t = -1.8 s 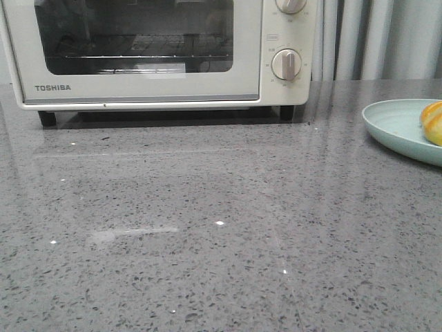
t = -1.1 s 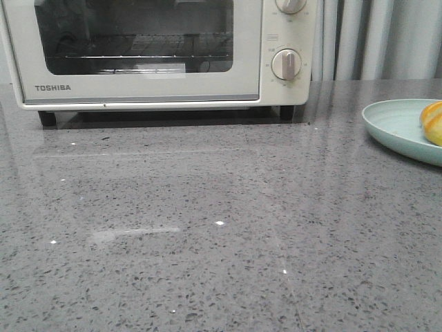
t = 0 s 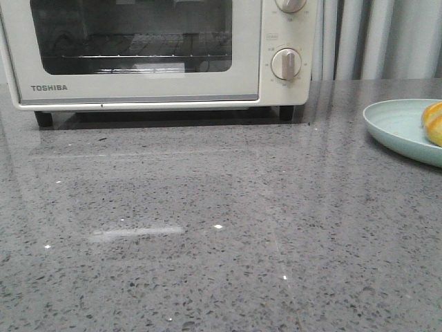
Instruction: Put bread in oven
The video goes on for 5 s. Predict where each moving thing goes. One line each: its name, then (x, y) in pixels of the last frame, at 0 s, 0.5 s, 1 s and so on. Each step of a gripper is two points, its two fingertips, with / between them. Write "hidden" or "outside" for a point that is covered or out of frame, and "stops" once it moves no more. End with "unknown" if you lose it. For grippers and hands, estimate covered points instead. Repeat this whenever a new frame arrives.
toaster oven door: (135, 47) (135, 47) (135, 47) (135, 47) (135, 47) (134, 48) (137, 48) (148, 92) (152, 126) (150, 130) (151, 130)
left gripper: outside outside outside outside outside outside outside (72, 159)/(83, 145) (59, 157)/(72, 144) outside outside

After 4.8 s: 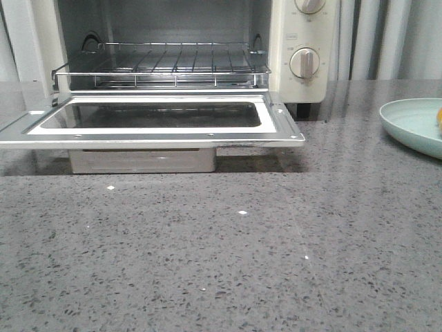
golden croissant: (441, 120) (441, 120) (441, 120) (440, 97) (409, 2) (275, 10) (198, 25) (191, 35) (185, 44) (184, 48) (184, 48)
right gripper: outside outside outside outside outside outside (205, 14)/(221, 7) (192, 24)/(210, 14) (180, 33)/(205, 18) outside outside

